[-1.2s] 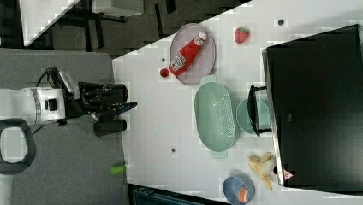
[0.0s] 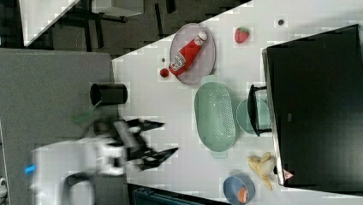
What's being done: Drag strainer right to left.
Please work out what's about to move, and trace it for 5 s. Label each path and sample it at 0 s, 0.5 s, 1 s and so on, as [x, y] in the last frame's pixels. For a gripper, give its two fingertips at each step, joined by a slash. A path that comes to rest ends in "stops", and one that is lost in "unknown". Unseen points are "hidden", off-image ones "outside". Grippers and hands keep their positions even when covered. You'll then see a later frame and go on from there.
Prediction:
green oval strainer: [215, 117] [215, 117] [215, 117] [214, 117] [213, 117] [206, 119] [194, 125] [183, 129] [176, 122] [169, 124] [162, 126]
black robot gripper: [165, 123]/[179, 148] [194, 112]/[203, 135] [216, 106]/[222, 129] [213, 107]/[219, 129] [211, 107]/[215, 129] [203, 110]/[207, 131] [190, 116]/[194, 136] [178, 120]/[181, 139] [173, 110]/[176, 129] [167, 112]/[169, 131] [161, 116]/[162, 134]

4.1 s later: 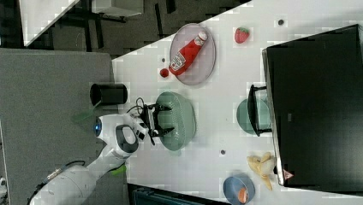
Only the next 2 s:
green oval strainer: [175, 121] [168, 124] [161, 127] [154, 129] [154, 129]
black robot gripper: [172, 109]/[175, 128] [166, 113]/[168, 131] [160, 117]/[161, 135] [153, 121]/[154, 139] [147, 130]/[146, 150]

